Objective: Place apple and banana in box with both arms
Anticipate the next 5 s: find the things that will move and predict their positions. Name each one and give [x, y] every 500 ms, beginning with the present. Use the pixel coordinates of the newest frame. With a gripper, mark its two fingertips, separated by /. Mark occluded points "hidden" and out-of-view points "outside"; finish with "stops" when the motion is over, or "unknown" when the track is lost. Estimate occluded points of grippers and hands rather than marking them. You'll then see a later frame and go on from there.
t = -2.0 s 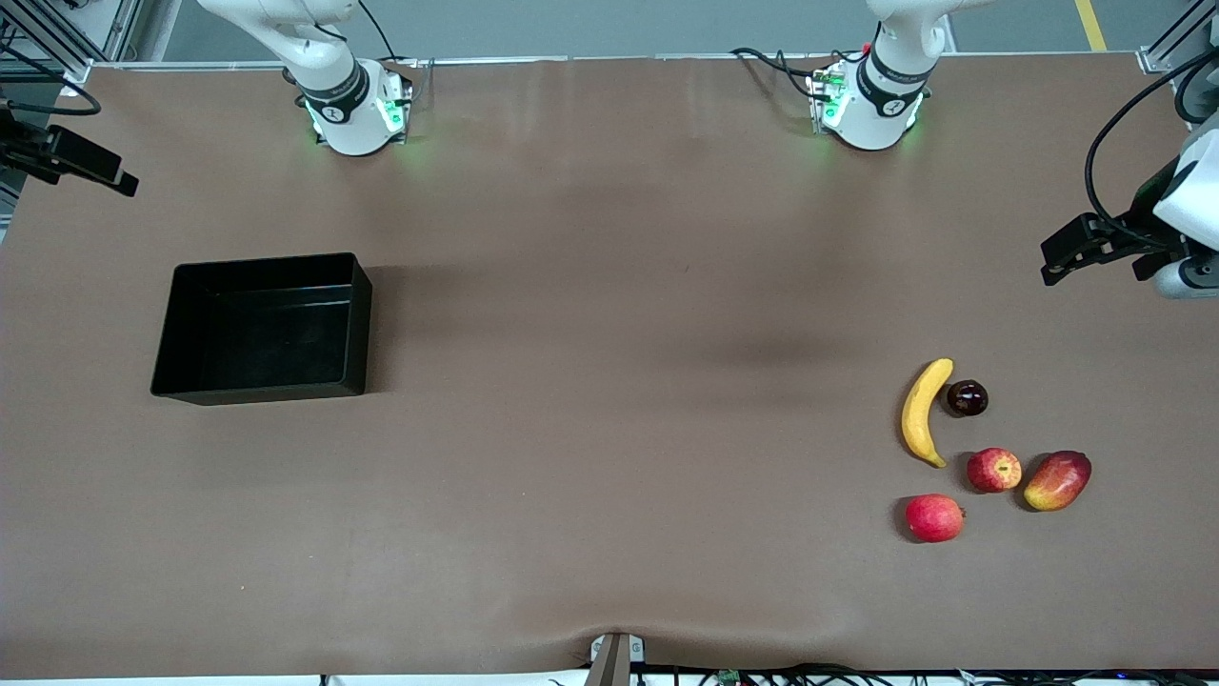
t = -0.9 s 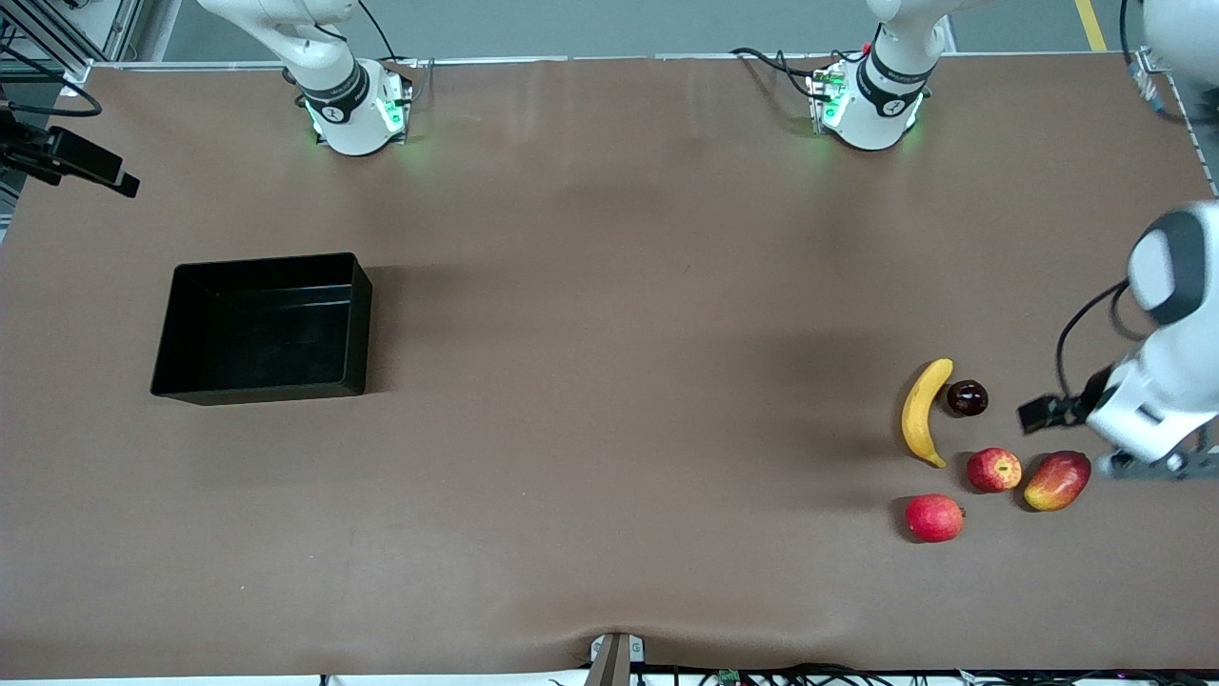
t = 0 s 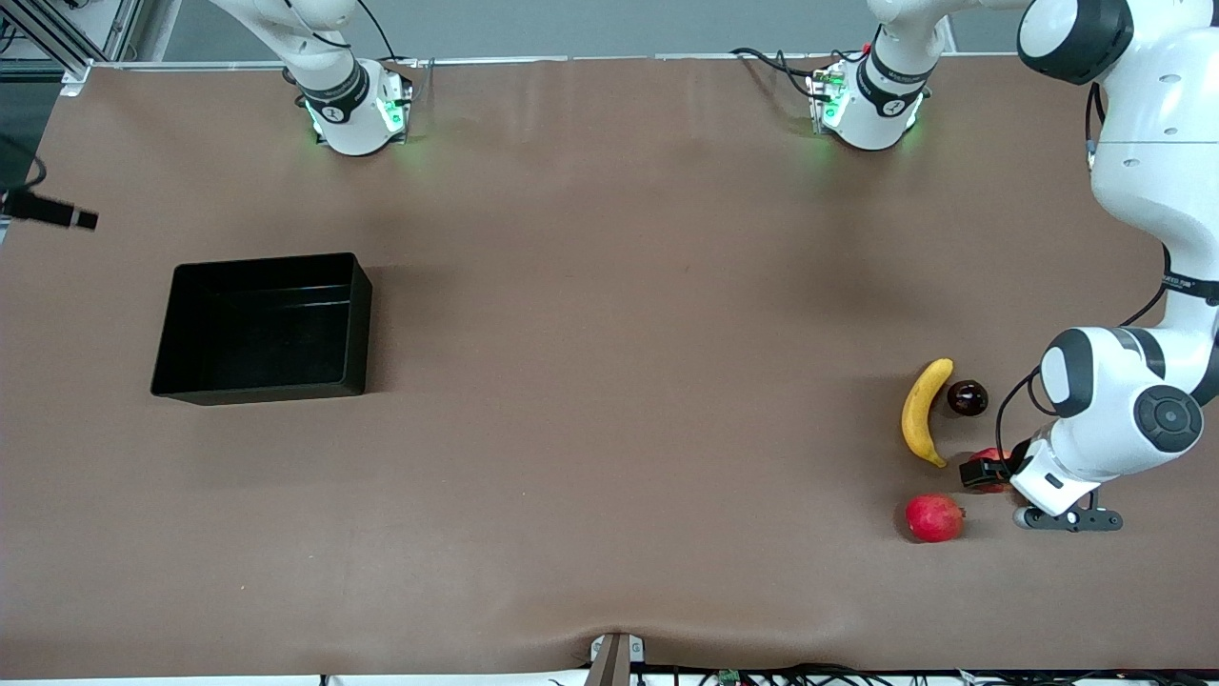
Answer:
black box: [263, 328] [263, 328] [263, 328] [263, 328] [266, 328] [284, 309] [376, 312] [528, 334] [651, 355] [662, 362] [663, 362]
red-yellow apple: [992, 469] [992, 469] [992, 474] [1015, 473] [1013, 458] [1015, 430] [1016, 414] [1012, 406] [963, 388] [861, 345] hidden
robot's left gripper: [968, 483]/[1023, 484] [968, 478]/[1015, 479] [973, 484]/[1011, 486] [992, 483]/[1036, 485] [984, 472]/[1030, 469] [986, 438]/[1035, 434] [986, 433]/[1035, 427] [984, 424]/[1032, 417] [933, 403]/[982, 401] [838, 355]/[883, 355] [719, 330]/[759, 328]
robot's right gripper: [38, 205]/[96, 221] [98, 309]/[153, 316] [136, 353]/[191, 352] [123, 348]/[173, 343] [176, 340]/[187, 340] [188, 331]/[191, 330] [278, 337]/[281, 336] [428, 345]/[431, 345] [553, 354]/[556, 354] [562, 360]/[574, 361] [483, 379]/[531, 388]

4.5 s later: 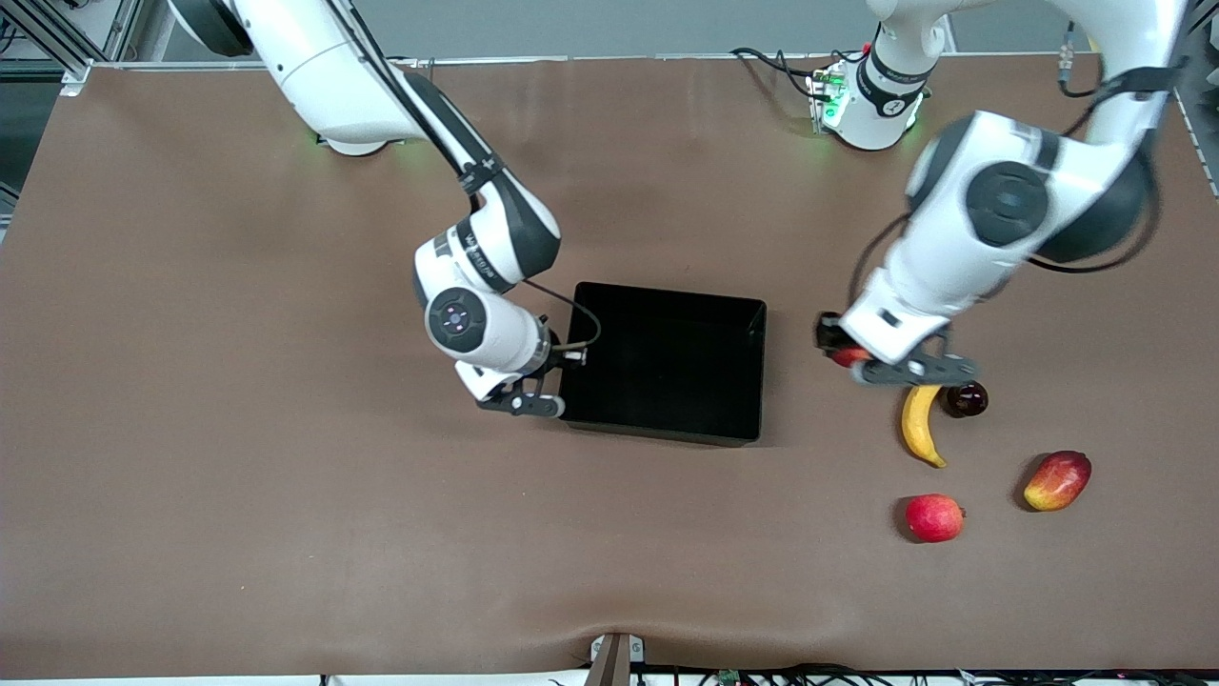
red-yellow apple: [853, 341] hidden hidden hidden hidden hidden [703, 345] stops
robot's left gripper: [828, 352]/[873, 352] [713, 330]/[753, 328] [702, 346]/[738, 343] [688, 353]/[722, 350] [677, 360]/[727, 354] [729, 384]/[788, 376] [843, 412]/[902, 421] [873, 413]/[927, 430] [880, 407]/[932, 424] [886, 398]/[929, 412] [894, 406]/[912, 412]
robot's right gripper: [559, 362]/[573, 363] [469, 379]/[521, 388] [312, 363]/[373, 376] [144, 284]/[218, 299] [47, 209]/[120, 227] [71, 191]/[145, 205] [56, 199]/[132, 210] [54, 201]/[130, 211] [52, 209]/[130, 217] stops

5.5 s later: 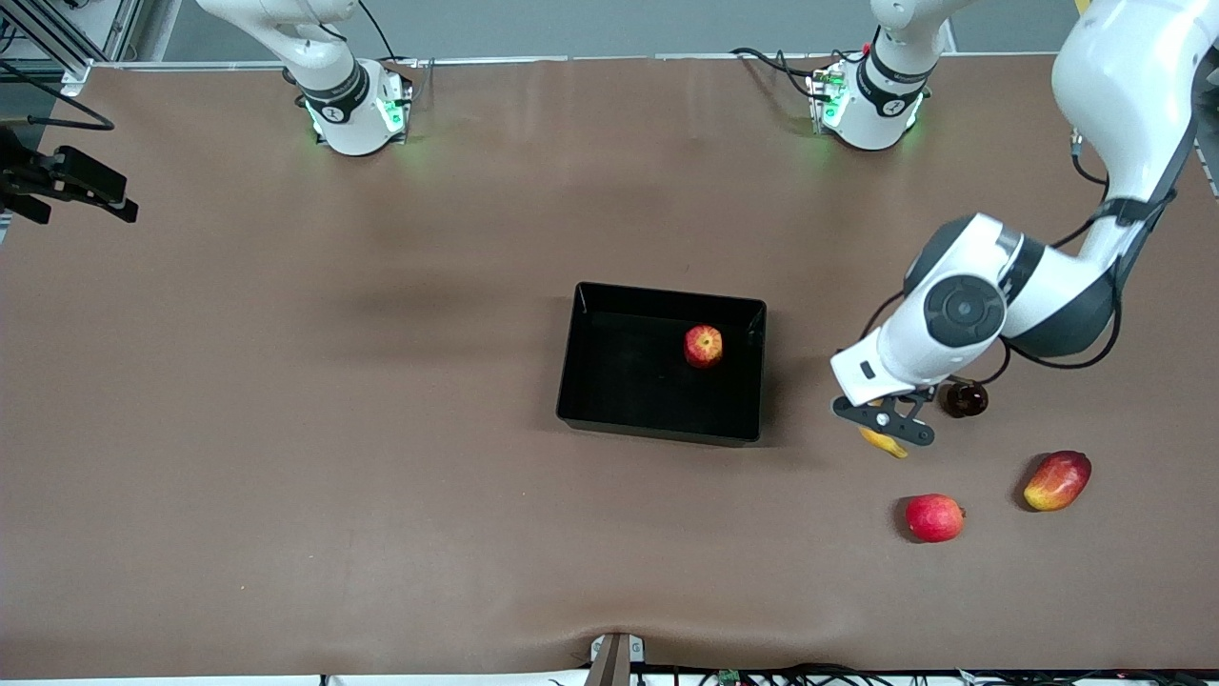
yellow banana: [878, 400] [783, 385] [689, 369] [631, 358] [634, 364] stops
robot's left gripper: [854, 385]/[876, 393] [716, 353]/[738, 356] [627, 357]/[648, 359] [609, 357]/[628, 360] [614, 364]/[633, 366] [602, 371]/[650, 375] [705, 405]/[771, 396] [827, 391]/[900, 375] [946, 311]/[1031, 307] [1009, 237]/[1095, 238] [1018, 200]/[1103, 198]

